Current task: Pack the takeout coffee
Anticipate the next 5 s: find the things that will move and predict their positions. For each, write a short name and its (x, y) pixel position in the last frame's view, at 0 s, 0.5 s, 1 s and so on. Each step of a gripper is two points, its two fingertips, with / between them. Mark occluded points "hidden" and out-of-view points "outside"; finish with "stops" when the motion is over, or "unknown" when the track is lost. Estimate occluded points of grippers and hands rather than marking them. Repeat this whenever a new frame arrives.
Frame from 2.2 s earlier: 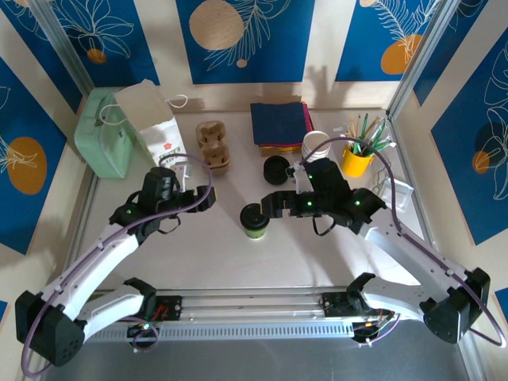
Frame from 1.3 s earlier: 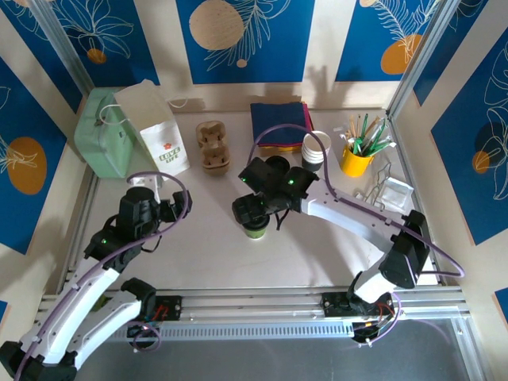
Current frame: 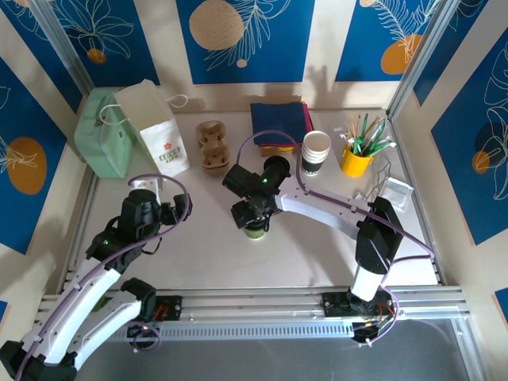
green coffee cup with black lid: (255, 221) (255, 221) (255, 220) (282, 203) (304, 194) (324, 187) (343, 180) stops
robot's left gripper: (156, 201)/(184, 196) (157, 201)/(185, 197) (156, 201)/(185, 197) (156, 201)/(185, 197) (156, 202)/(185, 197) (153, 203)/(182, 199) (152, 204)/(182, 200) (152, 203)/(181, 200) (151, 204)/(181, 200) (152, 200)/(182, 196) (174, 189)/(198, 185)
robot's right gripper: (245, 219)/(268, 209) (246, 219)/(267, 209) (247, 218)/(267, 210) (274, 199)/(295, 194) (307, 183)/(328, 182) (327, 173)/(349, 175) (338, 172)/(358, 176) (337, 173)/(360, 177) (338, 169)/(363, 174) (336, 153)/(361, 160) (291, 164)/(310, 164)

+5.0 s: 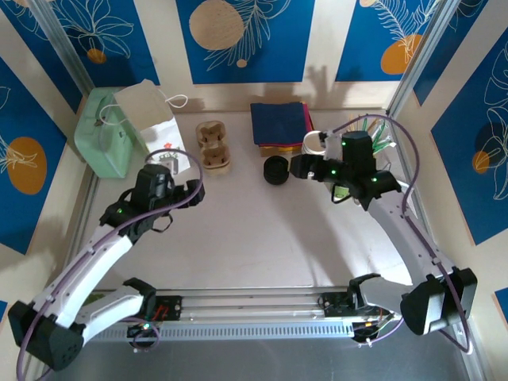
robot's left gripper: (173, 189)/(198, 185) (192, 178)/(216, 172) (196, 167)/(217, 159) (197, 158)/(212, 151) (195, 159)/(206, 154) (200, 164)/(207, 160) (201, 164)/(207, 160) (201, 162)/(208, 159) (204, 161)/(210, 157) (208, 159)/(210, 157) (209, 151)/(209, 151)
robot's right gripper: (292, 164)/(311, 165) (273, 178)/(291, 175) (255, 194)/(273, 188) (256, 192)/(275, 186) (256, 191)/(275, 185) (255, 190)/(274, 184) (253, 191)/(272, 185) stops

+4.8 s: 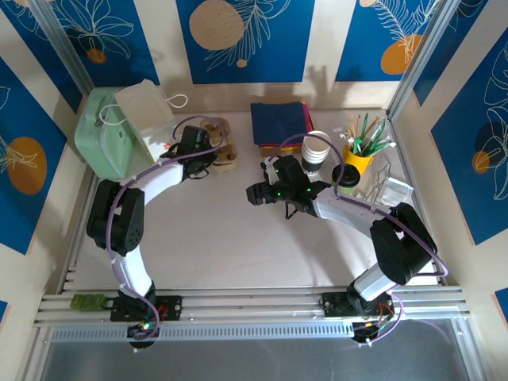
brown cardboard cup carrier: (218, 141) (220, 134) (220, 133) (224, 155) (228, 176) (232, 198) (233, 198) (233, 198) (235, 200) (245, 210) (249, 214)
robot's left gripper: (209, 157)/(209, 156) (210, 147)/(210, 147) (201, 150)/(201, 150) (204, 180)/(204, 180) (208, 193)/(208, 193) (209, 194)/(210, 194) (210, 194)/(210, 194) (210, 194)/(210, 194) (202, 190)/(212, 191) (141, 147)/(166, 139) (118, 136)/(135, 125)
robot's right gripper: (251, 192)/(270, 185) (251, 192)/(270, 185) (252, 186)/(271, 178) (245, 183)/(265, 169) (235, 202)/(253, 184) (238, 199)/(254, 183) (236, 200)/(252, 184) (238, 195)/(248, 186) (243, 195)/(251, 188) (252, 206)/(259, 199) (256, 209)/(263, 202)

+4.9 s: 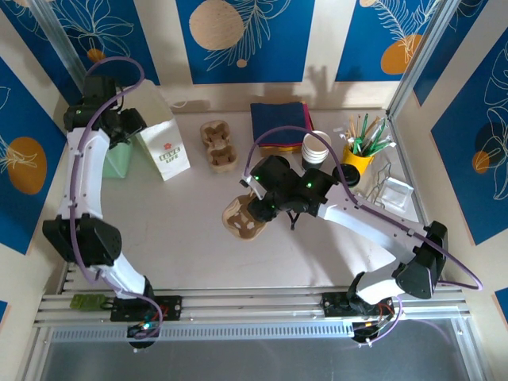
brown cardboard cup carrier: (249, 214) (250, 214) (251, 214) (253, 214) (258, 214) (269, 208) (284, 197) (280, 183) (257, 177) (248, 188) (246, 198)
white printed paper bag: (155, 131) (155, 131) (155, 131) (159, 145) (171, 174) (194, 193) (225, 200) (240, 204) (243, 206) (244, 208) (244, 211)
robot's left gripper: (118, 137)/(137, 126) (118, 119)/(130, 109) (126, 126)/(131, 123) (132, 135)/(132, 135) (139, 166)/(139, 166) (166, 184)/(166, 184) (201, 187)/(202, 187) (220, 193)/(220, 193) (218, 195)/(224, 194) (209, 192)/(216, 192) (200, 191)/(208, 192)
robot's right gripper: (256, 209)/(263, 202) (256, 209)/(264, 201) (257, 209)/(264, 202) (258, 210)/(265, 203) (263, 210)/(270, 203) (275, 202)/(283, 195) (295, 190)/(304, 183) (292, 174)/(302, 166) (268, 169)/(276, 159) (256, 174)/(262, 163) (251, 186)/(255, 174)

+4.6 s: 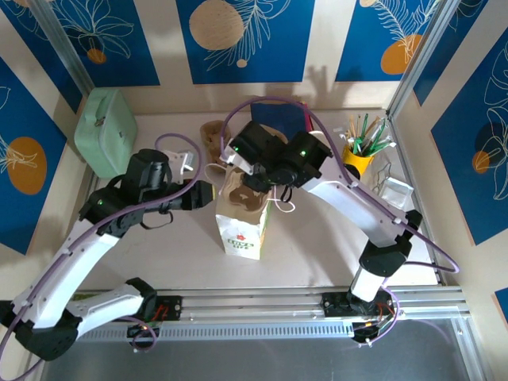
brown cardboard cup carrier: (248, 190) (245, 200) (243, 209) (242, 213) (242, 213) (244, 211) (247, 209) (250, 209) (251, 212) stops
robot's left gripper: (207, 192)/(214, 191) (200, 192)/(208, 192) (197, 193)/(206, 193) (196, 194)/(205, 194) (200, 195)/(211, 196) (211, 199)/(222, 202) (220, 202)/(228, 205) (222, 199)/(226, 200) stops
robot's right gripper: (255, 176)/(261, 165) (251, 187)/(255, 175) (246, 201)/(250, 190) (245, 208)/(249, 197) (248, 210)/(253, 200) (249, 210)/(255, 201) (253, 209)/(258, 200) (257, 209)/(263, 201) (257, 215)/(262, 207) (257, 218)/(263, 210) (258, 222)/(264, 215)

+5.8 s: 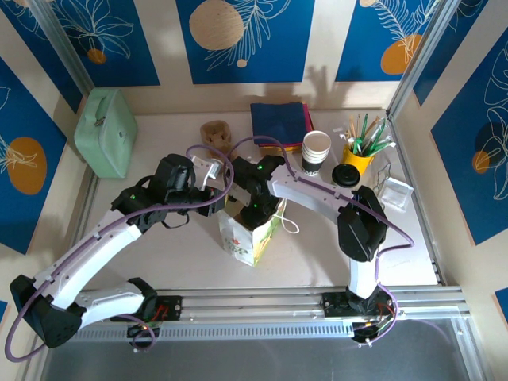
brown cardboard cup carrier: (252, 217) (252, 218) hidden hidden hidden hidden hidden (245, 219) (243, 219) (241, 219) (239, 218)
white printed paper bag: (251, 214) (251, 214) (252, 214) (253, 214) (255, 214) (255, 215) (249, 213) (243, 210) (240, 210) (238, 212) (235, 213)
robot's left gripper: (224, 198)/(227, 199) (226, 198)/(228, 198) (227, 197)/(229, 197) (227, 196)/(229, 197) (225, 196)/(227, 196) (223, 196)/(225, 196) (221, 195)/(222, 195) (213, 193)/(216, 193) (201, 191)/(212, 191) (187, 185)/(202, 186) (172, 185)/(187, 185)
robot's right gripper: (256, 225)/(262, 217) (257, 228)/(263, 221) (259, 232)/(265, 224) (257, 232)/(268, 219) (254, 225)/(266, 211) (249, 213)/(262, 200) (243, 190)/(260, 181) (264, 181)/(286, 183) (260, 192)/(279, 196) (265, 192)/(269, 193) (260, 189)/(260, 189)

